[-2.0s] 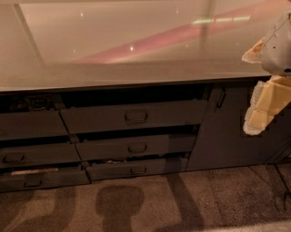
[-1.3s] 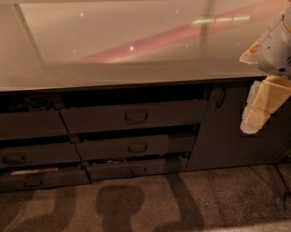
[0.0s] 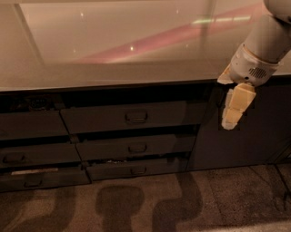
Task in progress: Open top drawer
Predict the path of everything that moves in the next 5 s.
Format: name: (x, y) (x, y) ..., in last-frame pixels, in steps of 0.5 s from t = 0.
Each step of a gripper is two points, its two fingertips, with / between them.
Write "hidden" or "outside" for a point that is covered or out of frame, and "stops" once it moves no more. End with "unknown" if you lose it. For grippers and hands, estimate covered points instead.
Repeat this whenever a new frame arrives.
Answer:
robot gripper: (219, 81)/(227, 127) (208, 78)/(229, 122) (203, 75)/(224, 121) (204, 76)/(224, 124) (204, 77)/(224, 126) (205, 81)/(223, 128) (207, 94)/(224, 134) (211, 97)/(226, 142) (215, 101)/(229, 150) (220, 106)/(232, 155) (226, 115)/(235, 154)

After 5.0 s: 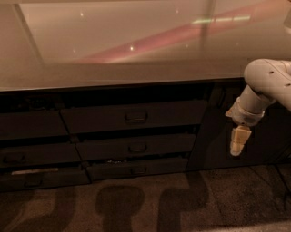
robot gripper: (226, 115)/(235, 154) (222, 114)/(230, 154) (210, 114)/(219, 156) (202, 117)/(214, 162) (206, 124)/(222, 172) (208, 128)/(227, 179) (207, 128)/(224, 178) (206, 121)/(222, 170) (206, 104)/(220, 150) (206, 104)/(221, 149) (212, 103)/(226, 149)

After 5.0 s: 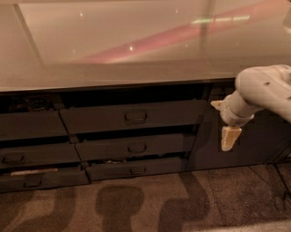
robot gripper: (212, 103)/(226, 149) (210, 104)/(227, 150) (208, 103)/(227, 149) (201, 99)/(218, 142) (194, 95)/(210, 134) (193, 95)/(207, 133) (195, 97)/(207, 135) (195, 97)/(204, 131) (195, 97)/(201, 126) (195, 97)/(198, 119) (195, 97)/(197, 116)

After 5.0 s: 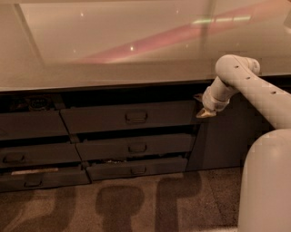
dark gray top drawer: (134, 116) (134, 116) (134, 117) (134, 120) (134, 121) (135, 122) (135, 122) (135, 123) (135, 124) (135, 125) (135, 127)
robot gripper: (195, 97)/(197, 116) (195, 97)/(198, 116) (197, 99)/(201, 114) (200, 103)/(203, 113) (201, 105)/(204, 113) (202, 106)/(205, 114) (203, 107)/(206, 115) (203, 109)/(206, 116) (204, 110)/(207, 117) (204, 112)/(208, 120) (205, 116)/(209, 123)

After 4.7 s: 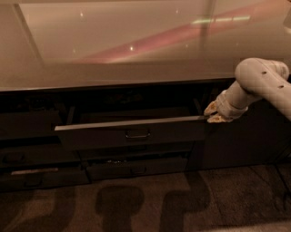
robot gripper: (205, 114)/(208, 121) (206, 117)/(209, 124) (208, 119)/(211, 125) (211, 120)/(213, 124) (215, 138)/(217, 142) (219, 167)/(220, 171) (219, 203)/(221, 207) (218, 165)/(219, 169) (222, 121)/(223, 124) (223, 116)/(223, 120) (220, 116)/(221, 119)

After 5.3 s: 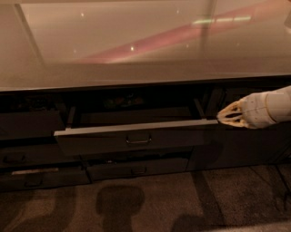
dark gray top drawer: (135, 129) (135, 129) (135, 129) (135, 129) (135, 129) (135, 129) (135, 129) (135, 129) (136, 135) (137, 138) (137, 140)
robot gripper: (218, 115)/(218, 118) (217, 110)/(218, 113) (217, 105)/(217, 108) (197, 102)/(198, 105) (193, 103)/(194, 106) (197, 106)/(198, 110) (200, 113)/(202, 116) (193, 114)/(194, 118) (189, 121)/(191, 125) stops

